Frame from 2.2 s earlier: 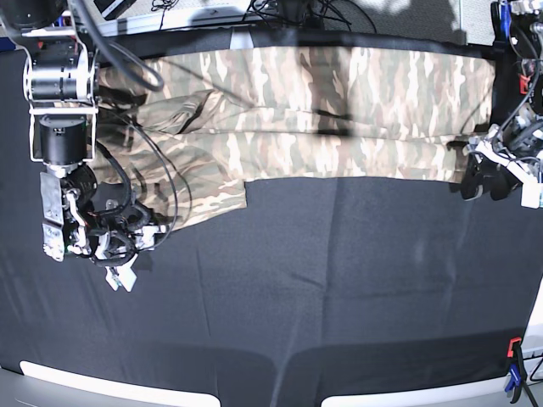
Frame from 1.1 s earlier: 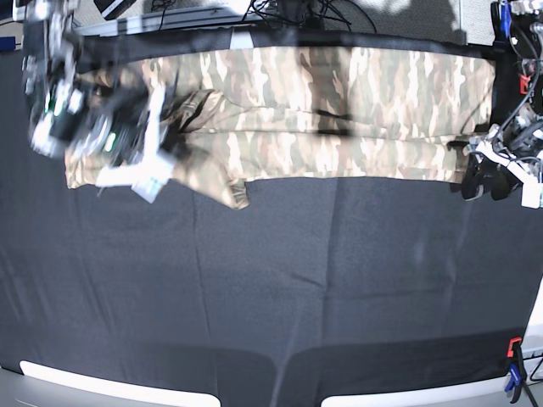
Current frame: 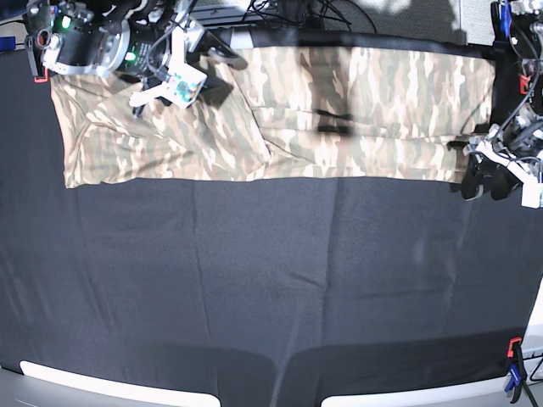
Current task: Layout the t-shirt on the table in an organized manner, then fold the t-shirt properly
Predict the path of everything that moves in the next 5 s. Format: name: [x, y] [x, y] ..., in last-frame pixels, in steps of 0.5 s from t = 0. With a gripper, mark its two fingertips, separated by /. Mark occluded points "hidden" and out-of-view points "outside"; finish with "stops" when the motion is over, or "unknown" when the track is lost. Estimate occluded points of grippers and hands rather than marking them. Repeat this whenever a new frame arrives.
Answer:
camouflage t-shirt: [274, 117] [274, 117] [274, 117] [274, 117] [276, 117] [280, 117] [284, 116] [293, 118] [257, 119] [242, 118] [241, 119]
robot's left gripper: [490, 198]/[465, 196] [489, 197]/[464, 195] [489, 197]/[464, 195] [509, 159]/[486, 159] [500, 140]/[481, 146] [470, 136]/[458, 139] [483, 143]/[482, 143] [469, 149]/[468, 149] [352, 149]/[350, 149] [293, 141]/[291, 141] [253, 162]/[230, 155]
robot's right gripper: [221, 76]/[206, 96] [196, 111]/[180, 127] [181, 117]/[166, 128] [149, 155]/[134, 165] [96, 180]/[81, 187] [94, 182]/[79, 189] [92, 177]/[77, 184] [86, 177]/[70, 184] [86, 178]/[70, 185] [86, 178]/[70, 185] [87, 168]/[70, 176]

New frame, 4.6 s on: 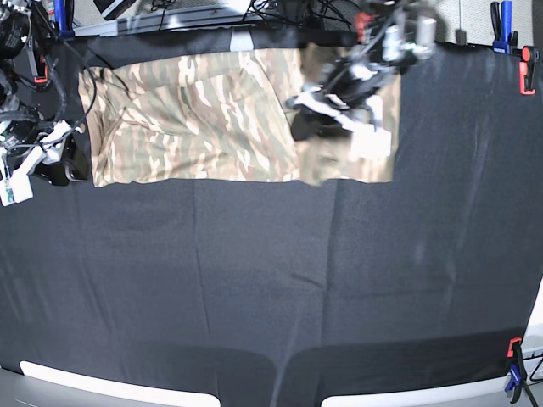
robot's left gripper: [286, 139]/[284, 139] [247, 166]/[225, 157] [306, 182]/[280, 164] [308, 181]/[282, 164] [309, 181]/[283, 164] [314, 177]/[288, 160] [314, 177]/[288, 159] [314, 177]/[288, 159] [314, 172]/[288, 155] stops
robot's right gripper: [86, 178]/[70, 185] [89, 165]/[69, 174] [92, 127]/[71, 131] [104, 135]/[89, 133] [120, 136]/[106, 135] [103, 141]/[88, 140] [130, 139]/[117, 137] [114, 139]/[100, 138] [103, 169]/[88, 167] [100, 162]/[87, 160] [104, 149]/[89, 147]

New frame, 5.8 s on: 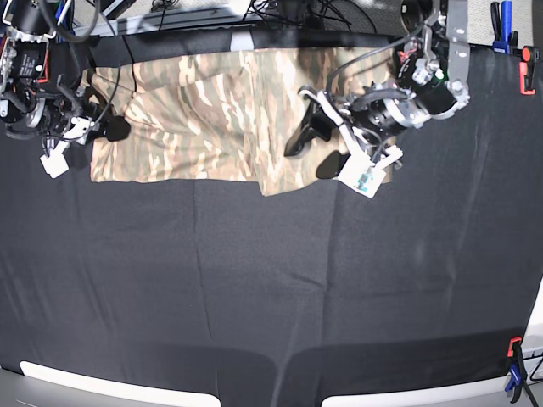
camouflage t-shirt: [241, 120] [203, 126] [217, 128] [246, 127] [281, 121] [286, 124] [286, 124] [286, 124] [295, 151] [308, 171] [315, 167]
robot's left gripper: [314, 173]/[288, 155] [315, 170]/[289, 152] [317, 169]/[292, 151] [346, 173]/[320, 156] [452, 168]/[427, 160] [445, 166]/[421, 156] [371, 99]/[371, 99] [293, 48]/[293, 48] [322, 105]/[322, 105] [369, 189]/[369, 189] [364, 182]/[364, 182]
robot's right gripper: [123, 132]/[117, 132] [73, 150]/[72, 150] [126, 146]/[124, 147] [251, 144]/[250, 146] [357, 129]/[355, 131] [410, 129]/[388, 153] [277, 223]/[276, 223] [251, 219]/[250, 219] [230, 206]/[230, 206] [251, 144]/[251, 145] [233, 115]/[233, 115]

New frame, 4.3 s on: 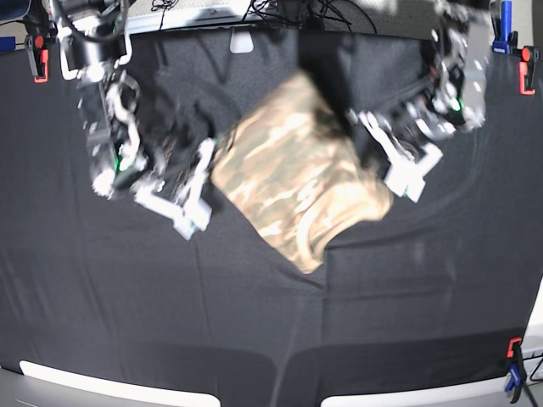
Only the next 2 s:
camouflage t-shirt: [301, 172] [314, 169] stops
robot's left gripper: [369, 170]/[369, 170] [363, 194]/[363, 194] [396, 109]/[396, 109] outside outside
robot's right gripper: [231, 169]/[231, 170] [270, 113]/[269, 113] [153, 64]/[153, 64] outside outside

